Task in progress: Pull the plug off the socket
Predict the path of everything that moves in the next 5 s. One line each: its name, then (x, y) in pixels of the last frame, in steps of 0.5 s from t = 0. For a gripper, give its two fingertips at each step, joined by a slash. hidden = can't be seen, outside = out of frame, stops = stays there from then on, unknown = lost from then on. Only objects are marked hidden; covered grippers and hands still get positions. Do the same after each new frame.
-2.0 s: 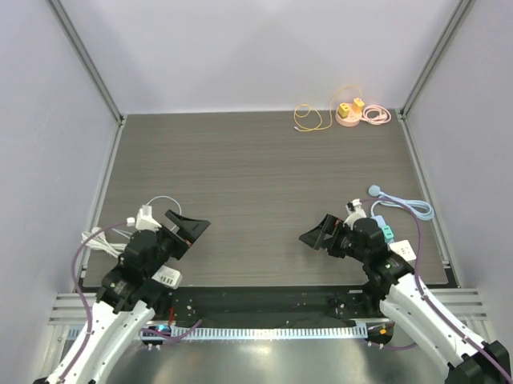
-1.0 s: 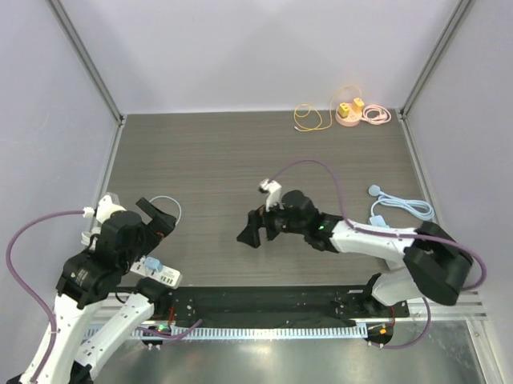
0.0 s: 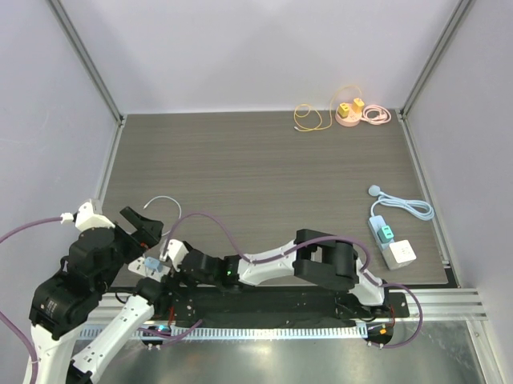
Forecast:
white power strip: (155, 271) (155, 271) (170, 263) (204, 250) (228, 244) (234, 245) stops
light blue charger with cable: (153, 264) (153, 262) (169, 255) (204, 244) (229, 238) (235, 236) (236, 237) (236, 237) (236, 238) hidden hidden
robot's left gripper: (135, 238)/(161, 221) (133, 237)/(160, 222) (136, 235)/(164, 221) (163, 233)/(190, 223) (198, 239)/(219, 232) (203, 241)/(222, 233) (211, 241)/(226, 237) (206, 248)/(211, 244) (213, 236)/(214, 236) (215, 231)/(215, 230) (218, 231)/(218, 231)
robot's right gripper: (169, 285)/(181, 262) (168, 280)/(177, 263) (180, 274)/(188, 259) (221, 263)/(230, 250) (242, 259)/(253, 248) (243, 257)/(265, 238) (262, 247)/(286, 233) (230, 244)/(254, 230) (224, 243)/(248, 229) (220, 245)/(244, 231) (223, 244)/(242, 232)

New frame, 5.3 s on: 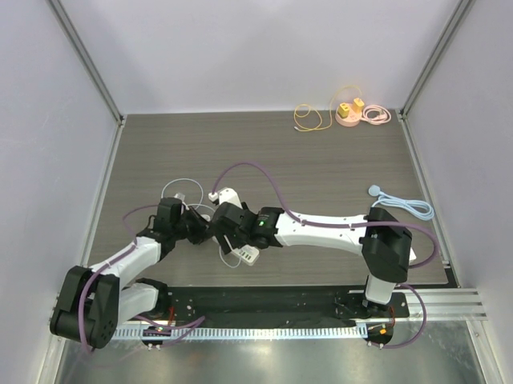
white power strip: (237, 246) (237, 247) (238, 247) (239, 247) (240, 246) (240, 245) (241, 244) (245, 240) (246, 239) (240, 243) (236, 245)
robot's left gripper: (220, 230)/(220, 230) (223, 234)/(224, 234) (225, 236)/(225, 236) (225, 238)/(226, 237) (227, 239)/(227, 239) (228, 239)/(228, 239) (228, 239)/(229, 239) (235, 235)/(235, 234) (243, 229)/(243, 229) (226, 239)/(235, 231) (214, 252)/(228, 242)
robot's right gripper: (224, 244)/(242, 232) (224, 239)/(238, 231) (228, 235)/(239, 228) (233, 237)/(246, 229) (235, 239)/(244, 232) (235, 239)/(244, 232) (235, 238)/(243, 231) (241, 233)/(249, 227) (249, 230)/(256, 225) (247, 232)/(255, 228) (249, 217)/(257, 213)

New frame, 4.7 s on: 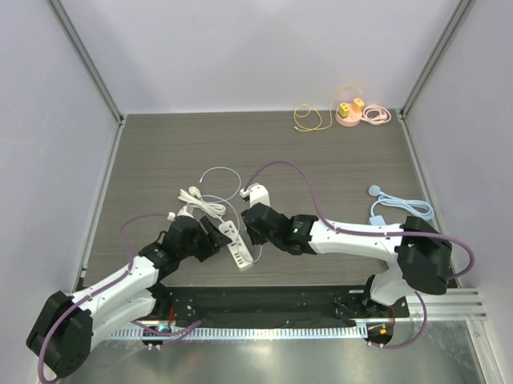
white power strip: (236, 245) (236, 245) (236, 245) (236, 245) (236, 245) (236, 245) (236, 245) (233, 246) (210, 251) (174, 250) (172, 250)
light blue charger with cable: hidden (270, 189) hidden hidden (362, 208) hidden (357, 196) stops
robot's left gripper: (218, 248)/(229, 239) (212, 249)/(227, 238) (207, 248)/(223, 238) (211, 250)/(228, 241) (215, 249)/(231, 241) (214, 245)/(230, 236) (200, 231)/(217, 223) (186, 230)/(203, 221) (177, 227)/(194, 219) (137, 222)/(149, 214) (139, 208)/(154, 205)
robot's right gripper: (249, 230)/(257, 226) (268, 188)/(277, 186) (384, 182)/(393, 186) (366, 203)/(375, 206) (346, 204)/(368, 209) (322, 178)/(351, 180) (258, 220)/(284, 211) (223, 254)/(245, 241) (204, 255)/(213, 242) (167, 259)/(172, 243) (192, 235)/(207, 212)

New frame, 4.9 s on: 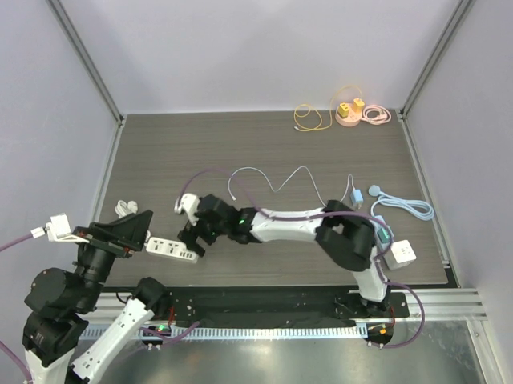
light blue power strip: (385, 241) (385, 241) (385, 241) (384, 241) (379, 241) (372, 241) (364, 240) (362, 242) (362, 242) (360, 242) (357, 242)
white cube adapter: (400, 254) (400, 254) (400, 254) (399, 254) (388, 256) (377, 254) (368, 252) (365, 254) (365, 254) (362, 255) (358, 255)
teal plug adapter: (386, 234) (386, 234) (386, 234) (386, 234) (381, 234) (374, 232) (368, 230) (364, 232) (364, 232) (362, 233) (359, 234)
robot's left gripper: (137, 212)/(151, 208) (193, 192)/(213, 191) (227, 208)/(244, 209) (226, 211)/(244, 214) (226, 211)/(244, 214) (226, 211)/(244, 214) (228, 213)/(246, 216) (240, 219)/(257, 222) (252, 222)/(270, 226) (255, 223)/(273, 227) (255, 225)/(272, 229)
robot's right gripper: (188, 247)/(200, 223) (291, 179)/(319, 181) (364, 201)/(389, 213) (370, 212)/(387, 219) (374, 212)/(377, 214) (375, 212)/(376, 213) (370, 212)/(371, 212) (358, 192)/(370, 214) (368, 207)/(387, 228) (349, 229)/(363, 240) (352, 232)/(361, 240)

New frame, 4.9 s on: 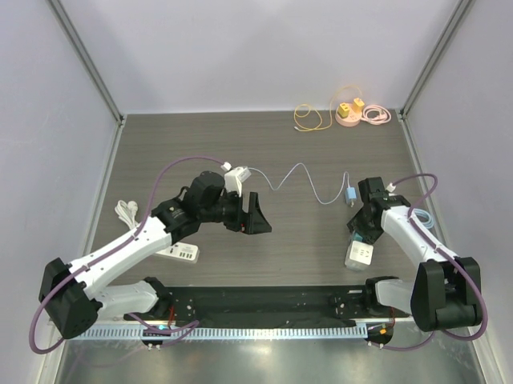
light blue power strip: (358, 242) (355, 242) (353, 242) (352, 242) (353, 242) (352, 242) (349, 239) (343, 238) (338, 237) stops
white cube adapter: (359, 255) (353, 253) (349, 252) (349, 252) (350, 253) (349, 253) (343, 248) (333, 245) (325, 243) stops
teal plug adapter: (359, 234) (356, 233) (354, 231) hidden hidden hidden hidden hidden (333, 223) stops
robot's left gripper: (254, 224)/(271, 229) (270, 231)/(285, 235) (298, 232)/(313, 236) (320, 235)/(344, 246) (334, 236)/(361, 251) (337, 241)/(363, 256) (338, 244)/(357, 254) (325, 239)/(342, 248) (315, 238)/(330, 245) stops
robot's right gripper: (352, 232)/(362, 240) (347, 224)/(358, 238) (338, 219)/(357, 234) (342, 209)/(362, 227) (354, 215)/(376, 233) (362, 220)/(383, 239) (355, 223)/(376, 241) (343, 218)/(360, 233) (343, 217)/(357, 231) (342, 218)/(353, 233) (340, 219)/(349, 232)

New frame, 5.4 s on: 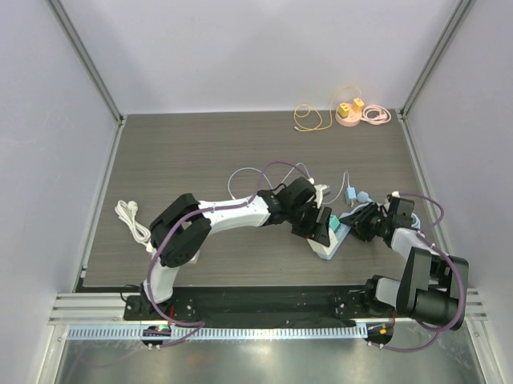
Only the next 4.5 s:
white cube adapter: (323, 242) (323, 239) (321, 236) (314, 227) (303, 220) (297, 207) (295, 200) (300, 195) (305, 191) hidden
robot's left gripper: (315, 240)/(330, 245) (314, 236)/(328, 238) (313, 234)/(326, 234) (306, 228)/(320, 231) (295, 216)/(310, 220) (281, 204)/(295, 201) (287, 202)/(301, 199) (277, 196)/(298, 194) (290, 196)/(311, 198) (312, 215)/(333, 221)

